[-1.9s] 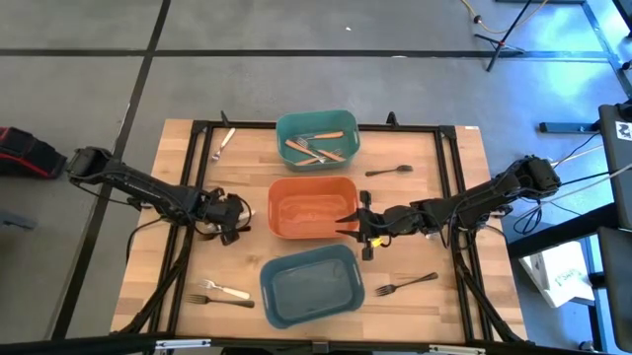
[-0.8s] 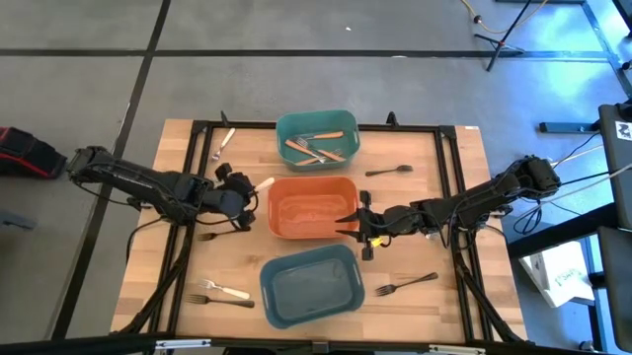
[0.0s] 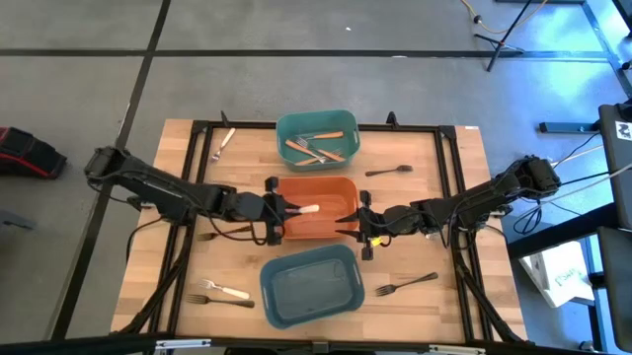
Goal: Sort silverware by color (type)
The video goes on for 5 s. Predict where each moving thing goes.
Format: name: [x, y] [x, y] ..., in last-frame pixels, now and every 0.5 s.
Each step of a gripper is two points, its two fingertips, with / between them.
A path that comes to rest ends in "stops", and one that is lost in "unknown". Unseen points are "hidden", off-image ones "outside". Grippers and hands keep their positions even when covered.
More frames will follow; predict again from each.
white-handled fork: [292, 211] [305, 214] [309, 223] stops
robot's left gripper: [301, 209]/[302, 213] [312, 212]/[313, 215] [311, 211]/[312, 218] [275, 170]/[278, 177] [246, 132]/[251, 137] [234, 131]/[239, 135] [229, 131]/[234, 134] [224, 133]/[229, 137] [228, 138]/[233, 141] [230, 139]/[232, 140] [237, 132]/[239, 133]

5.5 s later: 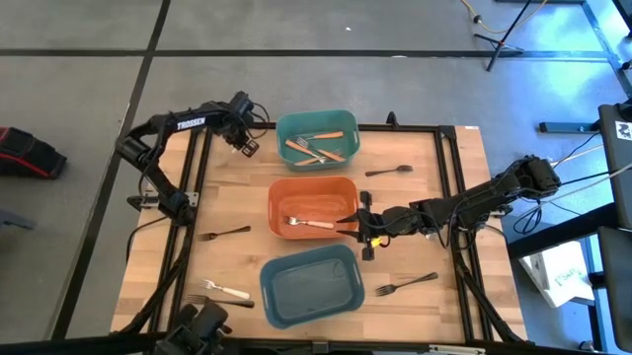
white-handled fork: [239, 146] [238, 155] [238, 155] [239, 156] [240, 157] [237, 162] [242, 156] [262, 156] [283, 188] [301, 209] [303, 215]
robot's left gripper: [241, 144]/[243, 145] [237, 147]/[241, 151] [238, 151]/[242, 155] [240, 153]/[244, 157] [243, 154]/[246, 156] [242, 157]/[244, 159] [249, 146]/[250, 148] [271, 152]/[272, 155] [291, 182]/[292, 185] [311, 205]/[311, 209] [312, 215]/[312, 218]

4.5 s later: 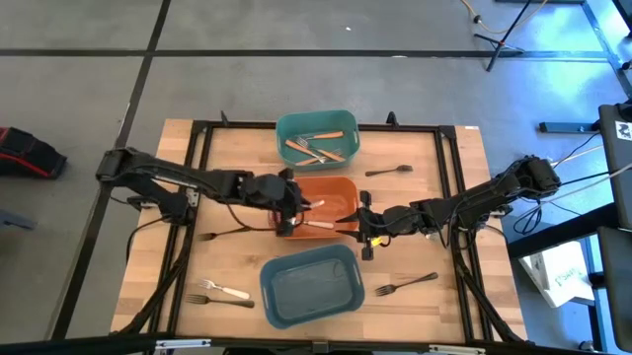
white-handled fork: [413, 229] [413, 229] [413, 229] [413, 229] [413, 229] [413, 229] [413, 229] [414, 230] [415, 231] [400, 214] [373, 193]
robot's left gripper: [311, 205]/[311, 209] [312, 215]/[312, 218] [312, 214]/[312, 219] [310, 208]/[310, 216] [284, 217]/[284, 225] [273, 218]/[273, 227] stops
robot's right gripper: [336, 230]/[336, 223] [336, 230]/[336, 223] [336, 230]/[336, 223] [340, 229]/[340, 222] [377, 209]/[379, 202] [398, 217]/[401, 212] [404, 223]/[407, 218] [403, 225]/[406, 221] [405, 223]/[405, 222] [388, 209]/[388, 208] [364, 190]/[365, 188]

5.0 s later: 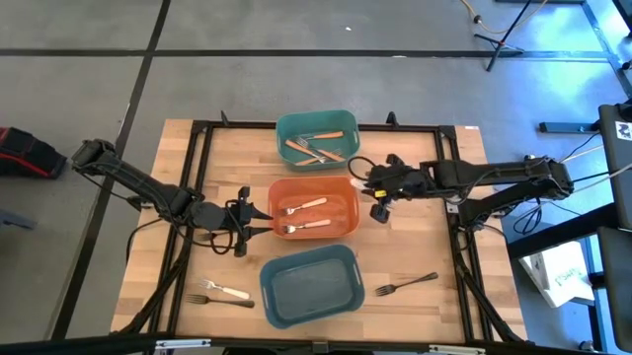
white-handled fork: [373, 193] [342, 197] [331, 208] [323, 214] stops
robot's left gripper: [273, 220]/[273, 229] [273, 220]/[273, 229] [274, 220]/[273, 229] [274, 220]/[274, 229] [274, 220]/[274, 229] [263, 242]/[260, 251] [240, 268]/[237, 276] [235, 282]/[233, 289] [236, 289]/[234, 296] [235, 288]/[233, 295] [236, 287]/[235, 290]
robot's right gripper: [364, 190]/[365, 188] [325, 198]/[325, 196] [312, 211]/[313, 209] [313, 214]/[313, 212] [312, 217]/[313, 208] [317, 233]/[316, 219] [320, 246]/[319, 232] stops

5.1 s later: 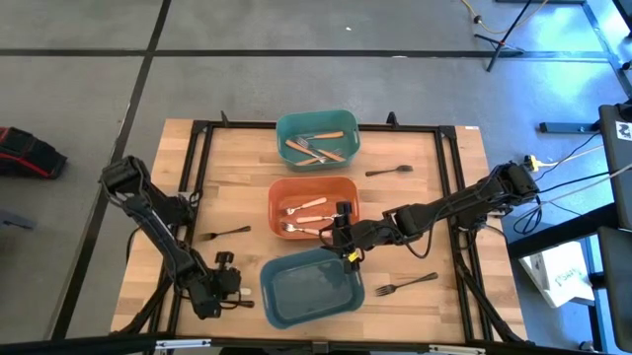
white-handled fork: [225, 288] [226, 284] [226, 283] [226, 283] [226, 281] [227, 276] [233, 262] [249, 232] [278, 212] [289, 205] [296, 205]
robot's left gripper: [236, 287]/[236, 290] [239, 277]/[238, 281] [237, 280]/[236, 284] [232, 282]/[231, 289] [229, 279]/[229, 286] [229, 278]/[229, 281] [236, 260]/[236, 264] [255, 229]/[255, 233] [284, 210]/[284, 214] [303, 201]/[302, 205] [305, 203]/[305, 206]
robot's right gripper: [322, 245]/[320, 231] [322, 245]/[320, 231] [323, 246]/[322, 232] [323, 245]/[321, 231] [322, 245]/[321, 231] [323, 245]/[321, 231] [323, 245]/[322, 231] [322, 245]/[321, 231] [322, 245]/[321, 231] [324, 245]/[323, 231] [337, 239]/[336, 225]

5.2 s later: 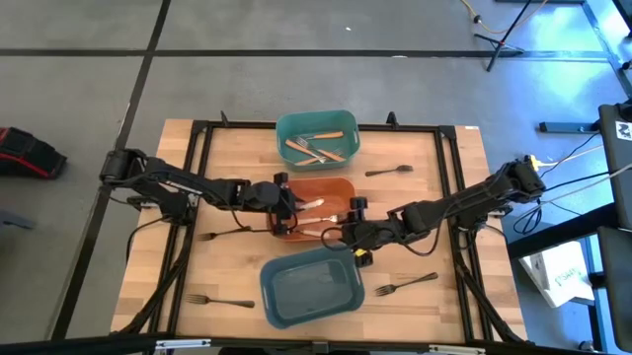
white-handled fork: [299, 208] [322, 209] stops
black fork: [389, 171] [389, 171] [389, 171] [389, 171] [389, 170] [388, 168] [388, 168] [393, 165] [399, 156] [394, 166] [379, 194]
robot's left gripper: [305, 202]/[305, 209] [301, 204]/[301, 215] [285, 230]/[286, 243] [282, 239]/[282, 252] stops
robot's right gripper: [339, 238]/[338, 224] [355, 233]/[355, 219] [379, 194]/[383, 181] [394, 165]/[399, 155] [395, 169]/[399, 159] [392, 171]/[396, 162] [393, 171]/[394, 169] [394, 168]/[394, 168] [402, 160]/[402, 160] [401, 150]/[402, 150] [370, 178]/[370, 178]

